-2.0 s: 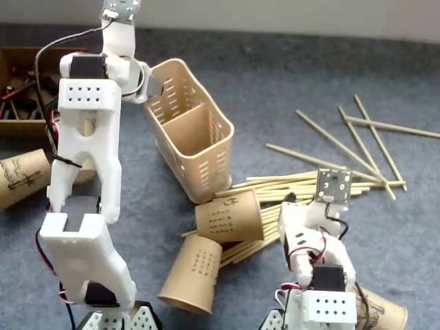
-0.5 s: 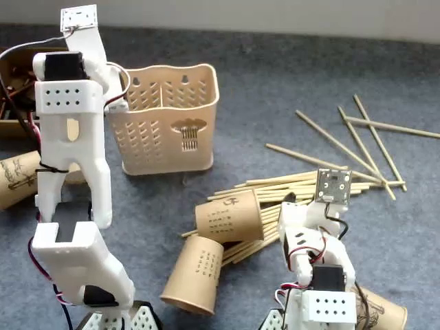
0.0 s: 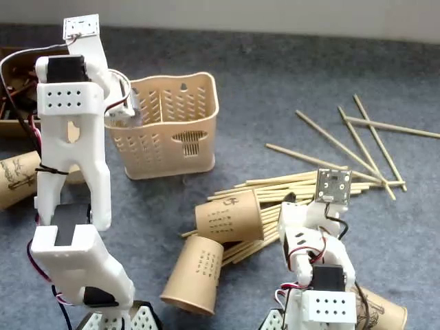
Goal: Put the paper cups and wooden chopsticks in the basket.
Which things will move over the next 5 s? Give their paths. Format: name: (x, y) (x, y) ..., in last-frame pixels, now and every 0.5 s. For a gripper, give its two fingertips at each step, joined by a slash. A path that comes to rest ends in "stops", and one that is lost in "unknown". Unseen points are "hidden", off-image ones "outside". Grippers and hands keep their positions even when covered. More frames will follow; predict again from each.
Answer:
brown paper cup: (230, 218) (230, 218) (230, 218) (230, 218) (230, 218) (230, 218) (230, 218) (230, 218) (230, 216) (230, 208) (230, 200)
left gripper: (112, 129)/(137, 125) (112, 118)/(139, 113) (101, 155)/(120, 153) (91, 193)/(101, 194) (89, 220)/(95, 221) (93, 226)/(99, 227) stops
right gripper: (290, 194)/(294, 194) (290, 194)/(294, 194) (290, 194)/(294, 194) (290, 194)/(294, 194) (290, 194)/(294, 194) (295, 185)/(299, 185) (286, 187)/(293, 184) (267, 199)/(279, 191) (252, 208)/(267, 197) (251, 204)/(262, 196) (250, 199)/(257, 194)

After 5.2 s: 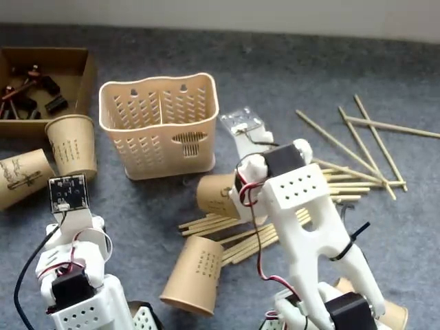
brown paper cup: (230, 197) (227, 179) (218, 143) (202, 85) (184, 145) (162, 217) (140, 218) stops
left gripper: (96, 225)/(102, 225) (96, 225)/(102, 225) (96, 225)/(102, 225) (96, 225)/(102, 225) (96, 225)/(102, 225) (96, 226)/(102, 226) (95, 227)/(101, 227) (86, 231)/(91, 230) (76, 229)/(81, 228) (67, 228)/(73, 226) (67, 228)/(73, 226)
right gripper: (250, 197)/(255, 194) (252, 189)/(257, 185) (251, 160)/(256, 156) (241, 104)/(246, 101) (229, 90)/(235, 86) (225, 91)/(230, 88) (232, 129)/(237, 126) (221, 199)/(225, 195) (204, 254)/(208, 246) (189, 300)/(192, 287) (191, 299)/(196, 286)

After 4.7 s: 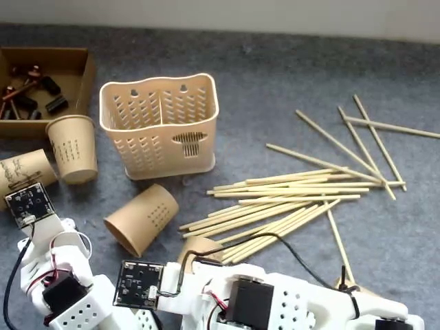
brown paper cup: (141, 220) (141, 220) (141, 220) (141, 220) (136, 216) stops
brown paper cup: (194, 276) (194, 274) (198, 249) (197, 242) (187, 241) (177, 206) (166, 152) (190, 105) (192, 98) (188, 102) (185, 105)
right gripper: (186, 303)/(190, 289) (195, 297)/(200, 285) (204, 265)/(209, 258) (209, 248)/(215, 242) (202, 227)/(208, 222) (193, 181)/(199, 176) (190, 131)/(197, 124) (210, 87)/(217, 83) (215, 82)/(223, 77) (217, 85)/(226, 81) (218, 89)/(230, 85)

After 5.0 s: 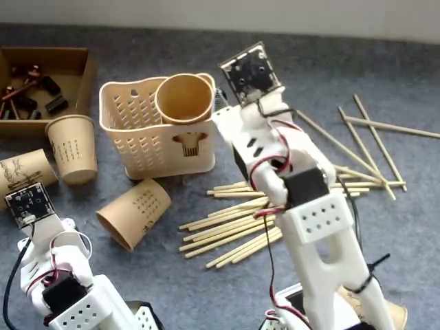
brown paper cup: (370, 311) (370, 311) (370, 311) (371, 314) (372, 317) (375, 317) (379, 311) (384, 305) (370, 265) (343, 203) (317, 141)
right gripper: (218, 89)/(230, 85) (266, 126)/(272, 124) (352, 195)/(357, 195) (371, 245)/(378, 246) (389, 295)/(399, 298) (401, 321)/(411, 324) (403, 311)/(411, 314) (405, 301)/(411, 304) (381, 263)/(386, 265) (338, 206)/(344, 206) (295, 149)/(303, 148)

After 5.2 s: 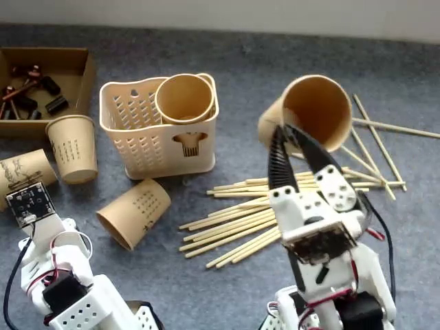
brown paper cup: (306, 116) (249, 83) (202, 79) (187, 89) (187, 90) (186, 95) (184, 98) stops
left gripper: (67, 228)/(73, 226) (67, 228)/(73, 226) (67, 228)/(73, 226) (67, 228)/(73, 226) (67, 228)/(73, 226) (67, 228)/(73, 226) (67, 228)/(73, 226) (67, 228)/(73, 226) (67, 228)/(73, 226) (67, 228)/(73, 226) (56, 223)/(61, 222)
right gripper: (278, 126)/(286, 124) (217, 101)/(224, 97) (174, 96)/(180, 92) (161, 107)/(167, 102) (157, 111)/(167, 98) (159, 98)/(170, 84) (167, 93)/(172, 87) (177, 109)/(181, 105) (195, 131)/(199, 128) (215, 154)/(219, 151) (231, 163)/(235, 160)

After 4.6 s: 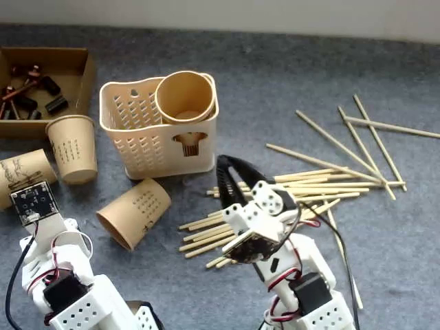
brown paper cup: (133, 214) (133, 214) (133, 214) (133, 214) (133, 214) (134, 214) (140, 212) (149, 210) (153, 204) (156, 198) (147, 190)
left gripper: (67, 228)/(73, 226) (53, 222)/(58, 221) (38, 216)/(44, 216) (23, 210)/(29, 210) (48, 214)/(56, 218) (84, 221)/(93, 232) (111, 216)/(119, 227) (131, 208)/(137, 216) (132, 203)/(138, 208) (131, 197)/(136, 200) (119, 189)/(125, 191)
right gripper: (219, 159)/(223, 156) (234, 164)/(238, 161) (248, 168)/(252, 167) (262, 173)/(267, 172) stops

